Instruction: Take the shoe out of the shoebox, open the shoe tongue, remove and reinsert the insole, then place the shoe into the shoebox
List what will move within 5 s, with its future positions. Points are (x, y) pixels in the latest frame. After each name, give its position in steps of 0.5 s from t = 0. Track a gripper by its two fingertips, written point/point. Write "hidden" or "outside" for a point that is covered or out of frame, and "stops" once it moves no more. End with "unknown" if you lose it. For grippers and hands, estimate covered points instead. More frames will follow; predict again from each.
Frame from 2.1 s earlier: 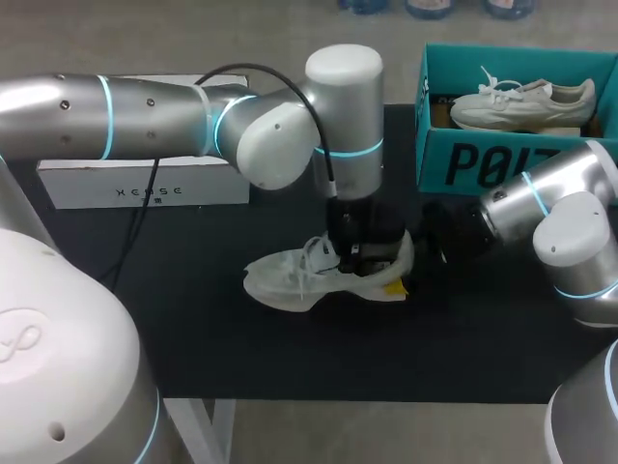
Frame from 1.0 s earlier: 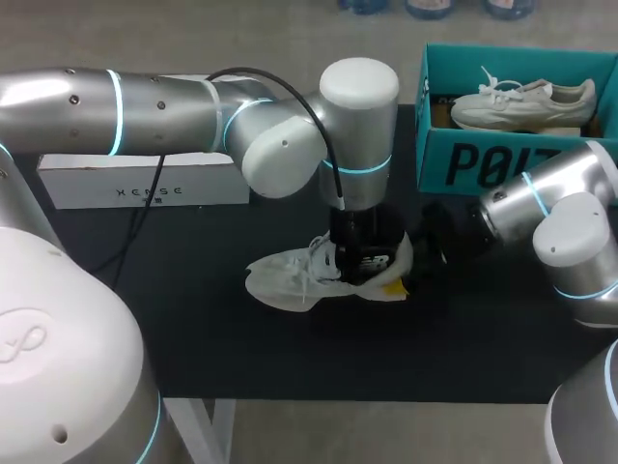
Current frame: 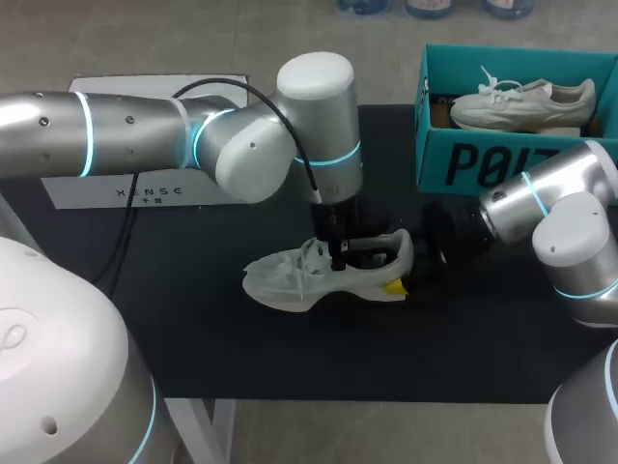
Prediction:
blue and black insole: (333, 271) (332, 266) (331, 252) (342, 232) (354, 218) (354, 217) (354, 217) (377, 206) (379, 210) (381, 233) (384, 259)
robot's left gripper: (344, 276)/(344, 276) (337, 262)/(337, 262) (338, 249)/(338, 249) (351, 215)/(351, 215) (356, 197)/(356, 197) (356, 197)/(356, 197) (356, 197)/(356, 197) (377, 197)/(377, 197) (361, 185)/(361, 185) (389, 213)/(389, 213) (402, 248)/(402, 248)

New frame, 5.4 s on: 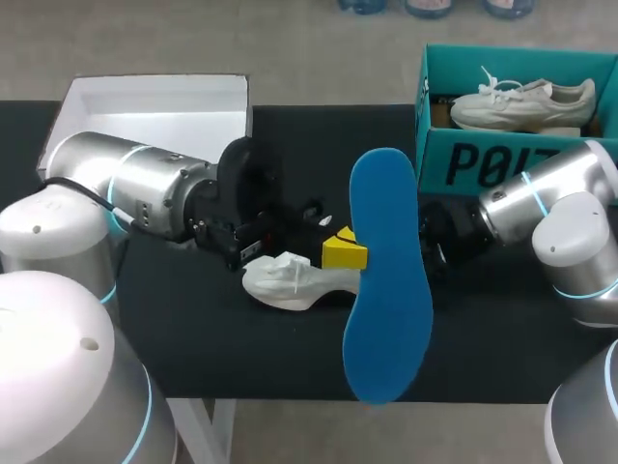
robot's left gripper: (368, 255)/(368, 255) (355, 250)/(355, 250) stops
robot's right gripper: (386, 291)/(380, 261) (386, 291)/(380, 261) (386, 291)/(380, 261) (387, 291)/(382, 257) (394, 281)/(393, 244) (407, 266)/(405, 227) (411, 255)/(409, 216) (415, 247)/(410, 210) (413, 248)/(408, 210) (391, 241)/(384, 203) (362, 251)/(356, 222)

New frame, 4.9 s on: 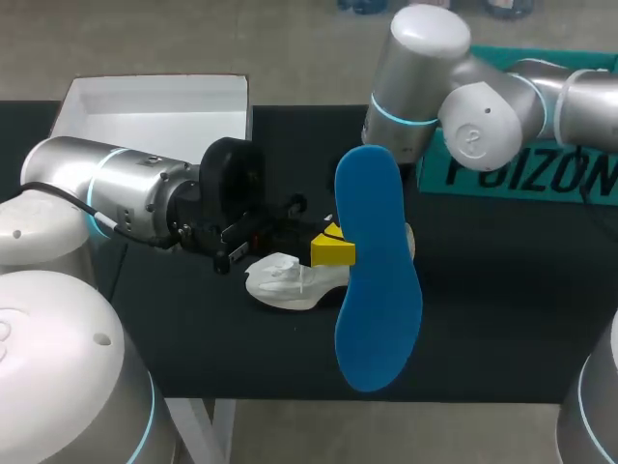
white sneaker: (329, 264) (330, 267) (330, 268) (328, 243) (329, 222) (334, 224) (336, 222) (338, 224) stops
robot's right gripper: (367, 251)/(361, 216) (353, 254)/(352, 247) (354, 252)/(354, 251) (350, 235)/(351, 233) (350, 218)/(352, 217) (353, 222)/(355, 222) (349, 223)/(351, 222) (354, 226)/(357, 226) (353, 233)/(357, 233) (343, 212)/(378, 218) (353, 201)/(394, 210)

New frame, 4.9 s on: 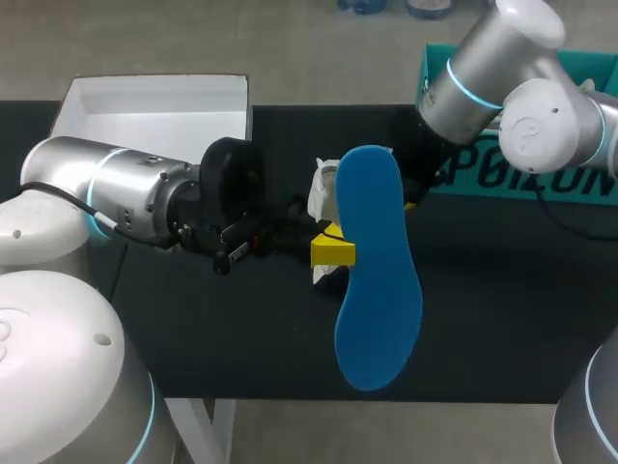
blue and black insole: (378, 273) (372, 259) (367, 245) (362, 232) (358, 221) (354, 210) (350, 191) (362, 146) (373, 152) (390, 160) (394, 160)
robot's left gripper: (355, 251)/(355, 251) (355, 251)/(355, 251) (355, 256)/(355, 256) (342, 220)/(342, 220) (340, 213)/(340, 213) (333, 200)/(333, 200) (330, 191)/(330, 191) (341, 151)/(341, 151) (362, 167)/(362, 167) (375, 169)/(375, 169) (380, 173)/(380, 173)
robot's right gripper: (353, 201)/(394, 209) (350, 189)/(389, 202) (382, 149)/(407, 175) (398, 139)/(418, 169) (405, 134)/(419, 170) (408, 131)/(421, 169) (419, 115)/(425, 161) (413, 112)/(414, 157) (410, 107)/(407, 147) (394, 123)/(392, 142) (392, 132)/(392, 135)

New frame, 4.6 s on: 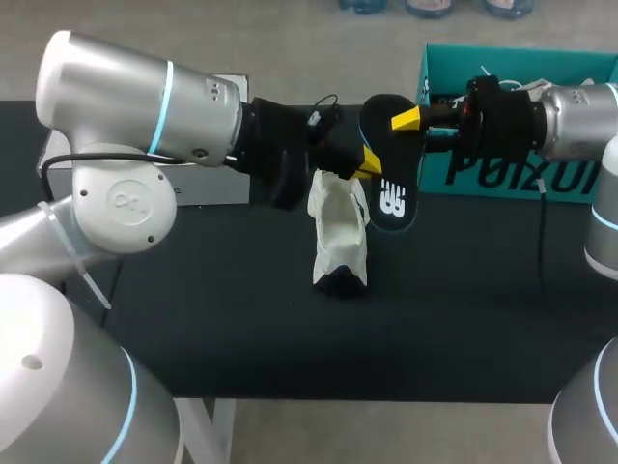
blue and black insole: (393, 160) (394, 160) (392, 174) (389, 186) (384, 191) (381, 191) (381, 189) (381, 188) (381, 188) (389, 188) (398, 187)
robot's left gripper: (378, 169)/(378, 169) (380, 170)/(380, 171) (377, 158)/(349, 184) (369, 115)/(316, 148) (388, 105)/(327, 118) (403, 102)/(339, 104) (421, 104)/(356, 107) (428, 103)/(363, 106) (435, 98)/(369, 104) (424, 94)/(360, 112) (395, 84)/(339, 118)
robot's right gripper: (392, 125)/(391, 140) (393, 133)/(393, 135) (392, 140)/(392, 143) (385, 156)/(386, 159) (381, 163)/(381, 165) (379, 161)/(379, 164) (378, 158)/(378, 160) (380, 157)/(380, 160) (380, 158)/(380, 161) (387, 157)/(387, 160) (393, 155)/(393, 158)

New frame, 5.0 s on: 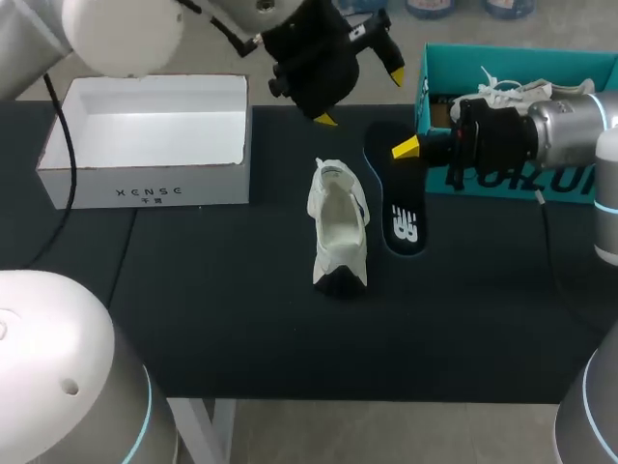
blue and black insole: (398, 187) (403, 181) (405, 178) (409, 179) (405, 178) (405, 175) (400, 176) (400, 177) stops
robot's left gripper: (395, 84)/(339, 118) (373, 82)/(332, 132) (366, 90)/(340, 144) (359, 99)/(343, 150) (362, 100)/(356, 146) (364, 114)/(359, 159) (371, 126)/(368, 164) (388, 145)/(386, 159) (390, 152)/(390, 154) (391, 154)/(390, 156) (383, 152)/(383, 154)
robot's right gripper: (393, 155)/(393, 158) (395, 148)/(395, 151) (400, 144)/(400, 147) (404, 147)/(404, 150) (399, 146)/(399, 149) (400, 143)/(400, 146) (394, 143)/(394, 146) (395, 145)/(395, 148) (396, 147)/(396, 150) (403, 137)/(402, 154) (440, 138)/(446, 177)

